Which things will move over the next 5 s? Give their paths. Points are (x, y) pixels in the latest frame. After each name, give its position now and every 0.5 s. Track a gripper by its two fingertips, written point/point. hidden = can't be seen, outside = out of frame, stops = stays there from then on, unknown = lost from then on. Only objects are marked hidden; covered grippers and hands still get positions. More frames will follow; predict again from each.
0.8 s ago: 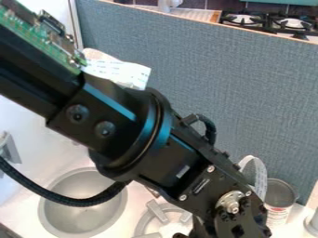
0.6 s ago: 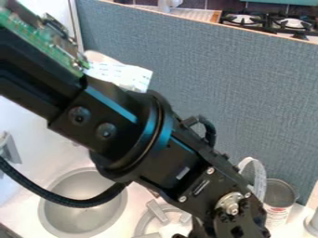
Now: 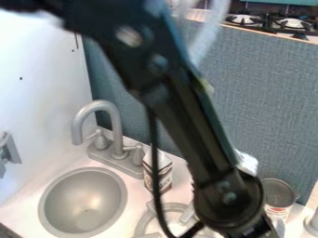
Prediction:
toy chocolate cupcake with cream and red topping: hidden hidden hidden hidden hidden hidden (182, 236) (182, 232) (182, 230) (179, 229) hidden
black robot gripper: outside outside outside outside outside outside (172, 236)/(192, 236) (171, 236)/(190, 236) (171, 236)/(191, 236) (164, 236)/(195, 236) outside

